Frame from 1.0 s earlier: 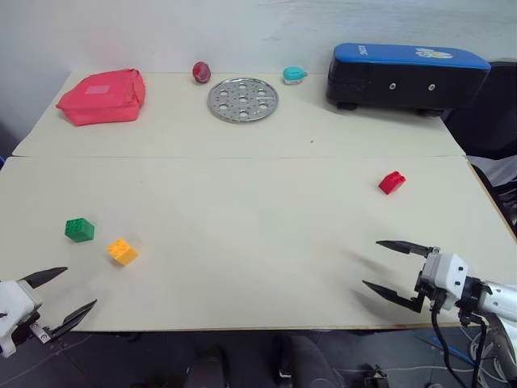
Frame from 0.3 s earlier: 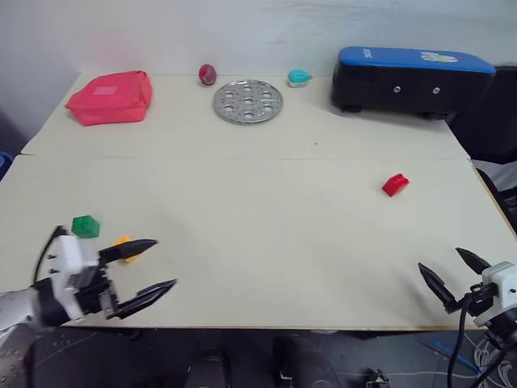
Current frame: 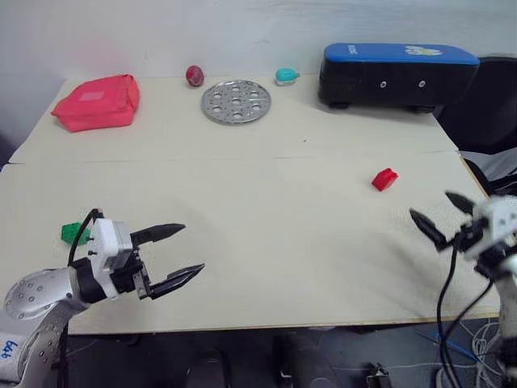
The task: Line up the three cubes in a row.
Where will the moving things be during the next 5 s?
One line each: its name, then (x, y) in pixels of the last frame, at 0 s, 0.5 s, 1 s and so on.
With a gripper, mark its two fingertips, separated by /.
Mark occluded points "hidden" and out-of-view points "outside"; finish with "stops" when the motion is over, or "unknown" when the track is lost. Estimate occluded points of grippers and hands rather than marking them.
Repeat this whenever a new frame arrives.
red toy brick: (385, 179) (389, 179) (385, 179) (346, 211) (301, 253) stops
green toy brick: (75, 234) (76, 233) (73, 235) (73, 235) (74, 234) (73, 235) (80, 230) (71, 234) (75, 221) (113, 187) (241, 243)
left gripper: (186, 226)/(204, 264) (193, 228)/(212, 266) (195, 227)/(214, 265) (191, 234)/(210, 272) (186, 242)/(204, 281) (94, 247)/(129, 274) (0, 285)/(12, 298) (80, 222)/(86, 220) (76, 214)/(85, 215) (106, 179)/(118, 186) (241, 228)/(241, 250)
right gripper: (445, 192)/(410, 209) (397, 166)/(372, 182) (389, 171)/(378, 179) (347, 202)/(342, 215) (297, 241)/(300, 259) (313, 211)/(313, 253) (330, 220)/(326, 263) (317, 216)/(314, 260) (318, 214)/(314, 258) (334, 226)/(329, 268) (359, 236)/(353, 278)

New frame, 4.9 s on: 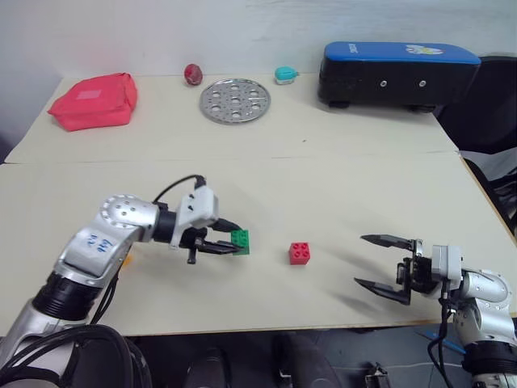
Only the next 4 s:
green toy brick: (240, 242) (244, 250) (247, 256) stops
yellow toy brick: (116, 255) (118, 255) (119, 255) (123, 251) (118, 252) (127, 250) (174, 248) (201, 249) (202, 249)
left gripper: (242, 229)/(242, 249) (238, 223)/(240, 252) (221, 215)/(224, 251) (83, 262)/(111, 284) (74, 252)/(104, 272) (122, 234)/(139, 253) (176, 236)/(180, 254) (205, 235)/(202, 260) (195, 228)/(191, 264)
right gripper: (360, 237)/(354, 278) (354, 235)/(348, 279) (344, 230)/(338, 276) (318, 225)/(315, 274) (304, 221)/(303, 273) (309, 223)/(306, 275) (318, 229)/(315, 280) (323, 234)/(319, 284) (325, 235)/(320, 285)

